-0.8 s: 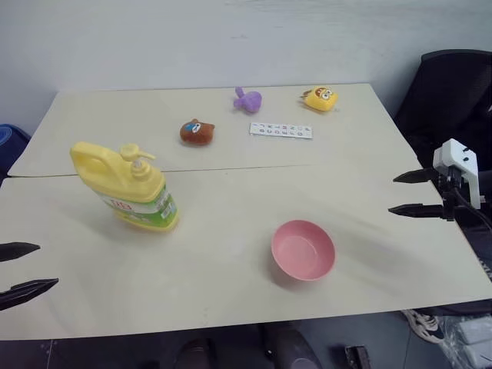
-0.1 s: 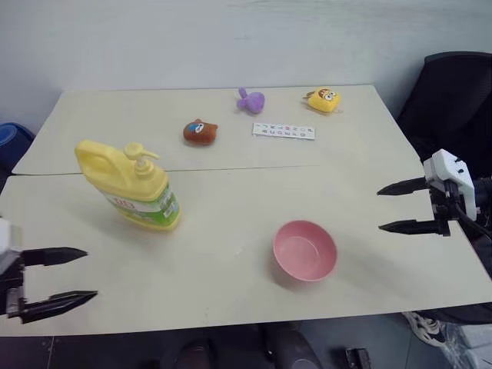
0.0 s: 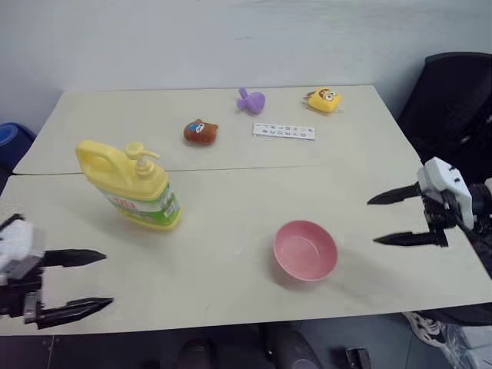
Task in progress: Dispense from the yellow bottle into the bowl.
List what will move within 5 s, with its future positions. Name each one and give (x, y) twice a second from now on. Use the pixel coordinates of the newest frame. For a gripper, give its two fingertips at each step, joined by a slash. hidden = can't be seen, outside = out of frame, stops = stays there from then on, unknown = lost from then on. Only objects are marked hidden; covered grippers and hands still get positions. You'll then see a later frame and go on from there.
pink bowl: (303, 251) (308, 251) (312, 250) (305, 232) (251, 195) (197, 166) (181, 156) (175, 153) (175, 154) (175, 156) (177, 158)
yellow pump head: (138, 152) (149, 149) (153, 148) (152, 147) (146, 147) (140, 148) (130, 150) (128, 151) (129, 151) (131, 151) (134, 153)
left gripper: (107, 256)/(115, 299) (159, 247)/(160, 296) (184, 240)/(183, 292) (184, 218)/(186, 267) (151, 166)/(157, 197) (124, 127)/(128, 136) (134, 129)/(136, 135) (137, 131)/(139, 135) (135, 133)/(136, 137) (133, 134)/(134, 138) (136, 138)/(137, 142)
right gripper: (367, 203)/(373, 240) (327, 251)/(331, 279) (308, 272)/(310, 286) (302, 257)/(301, 262) (257, 216)/(256, 224) (209, 184)/(210, 194) (196, 175)/(198, 187) (192, 173)/(194, 185) (193, 175)/(195, 187) (194, 176)/(197, 189) (196, 179)/(198, 191)

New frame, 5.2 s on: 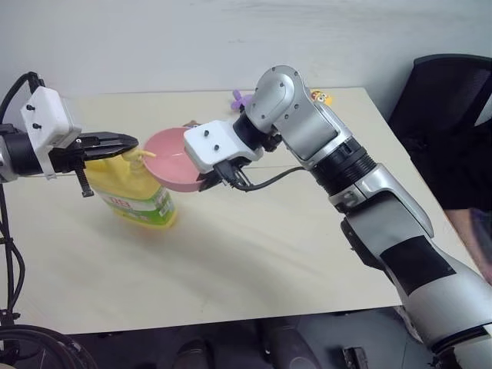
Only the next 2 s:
pink bowl: (177, 159) (177, 164) (175, 160) (214, 180) (253, 201)
left gripper: (138, 140)/(138, 144) (138, 146)/(139, 150) (136, 138)/(139, 145) (116, 177)/(125, 206) (95, 217)/(110, 268)
right gripper: (196, 180)/(198, 192) (196, 183)/(198, 194) (195, 181)/(198, 192) (226, 200)/(229, 209) (257, 220)/(260, 227)

